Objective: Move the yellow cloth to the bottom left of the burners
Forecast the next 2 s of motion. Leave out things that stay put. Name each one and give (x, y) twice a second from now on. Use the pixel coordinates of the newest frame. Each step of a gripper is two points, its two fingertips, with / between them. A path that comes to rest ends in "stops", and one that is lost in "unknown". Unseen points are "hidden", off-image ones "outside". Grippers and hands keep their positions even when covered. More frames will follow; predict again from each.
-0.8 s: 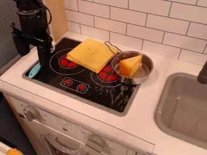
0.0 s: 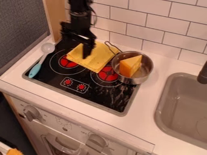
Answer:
yellow cloth: (93, 55) (93, 55) (84, 62) (59, 83) (53, 88)
black gripper: (68, 49)/(85, 58) (79, 52)/(94, 60) (71, 62)/(86, 70) (42, 85)/(57, 95) (35, 87)/(51, 97)

